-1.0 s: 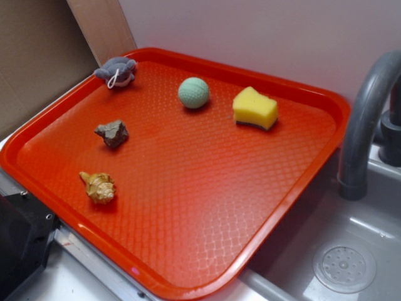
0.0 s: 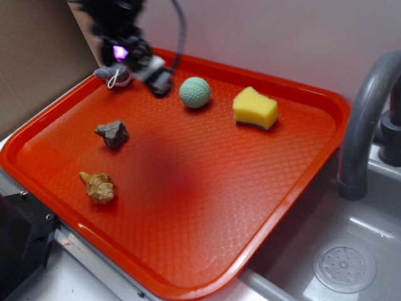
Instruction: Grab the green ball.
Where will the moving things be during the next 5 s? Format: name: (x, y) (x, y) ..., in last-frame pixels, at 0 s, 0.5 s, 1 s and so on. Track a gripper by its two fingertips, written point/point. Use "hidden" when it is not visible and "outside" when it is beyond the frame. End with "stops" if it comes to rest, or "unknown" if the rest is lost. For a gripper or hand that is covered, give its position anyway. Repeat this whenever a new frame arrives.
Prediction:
green dimpled ball: (195, 92) (196, 89) (191, 92) (193, 87) (202, 73) (197, 70) (201, 69) (204, 69) (205, 69) (207, 69) (197, 59)
robot's right gripper: (138, 58)/(164, 82) (212, 76)/(229, 104) (188, 70)/(201, 89) (144, 34)/(152, 43) (122, 18)/(132, 31) (175, 62)/(192, 85) (184, 70)/(203, 92) (183, 57)/(205, 78) (190, 65)/(207, 78) (205, 75)/(213, 80) (208, 78)/(214, 82)

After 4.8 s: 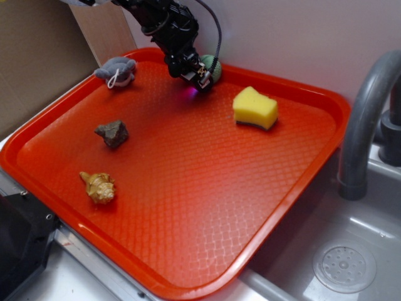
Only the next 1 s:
green dimpled ball: (207, 69) (180, 44) (153, 18)
robot's right gripper: (209, 76)/(216, 81) (198, 73)/(204, 78) (153, 24)/(160, 28)

